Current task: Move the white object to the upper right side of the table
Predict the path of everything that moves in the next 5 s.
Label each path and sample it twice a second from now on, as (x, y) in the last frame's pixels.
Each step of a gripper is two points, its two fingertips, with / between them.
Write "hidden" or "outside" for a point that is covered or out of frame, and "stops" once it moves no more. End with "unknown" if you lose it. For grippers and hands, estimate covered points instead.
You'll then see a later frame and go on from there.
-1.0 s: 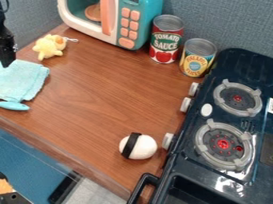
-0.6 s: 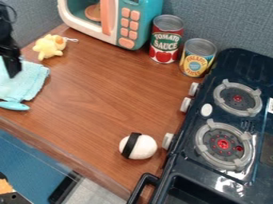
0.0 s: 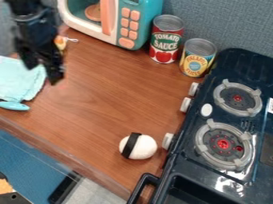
white toy sushi with black band: (138, 147) (138, 147) (138, 147) (135, 144) (124, 133) (134, 87) (151, 56) (148, 68) (146, 80) (145, 81) (144, 79)
black robot gripper: (54, 84)/(30, 69) (103, 117)/(85, 94) (139, 150)/(128, 123) (140, 160)/(132, 134) (128, 146)/(122, 125) (139, 99)/(131, 79) (155, 68)/(148, 49) (152, 80)/(145, 61) (150, 91)/(143, 73) (151, 89)/(141, 68) (149, 75)/(139, 52)

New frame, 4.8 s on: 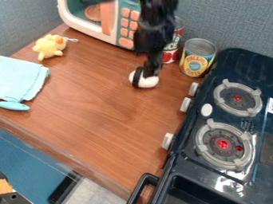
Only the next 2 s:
black robot gripper: (149, 77)/(139, 54) (149, 73)/(139, 50) (148, 70)/(138, 47) stops

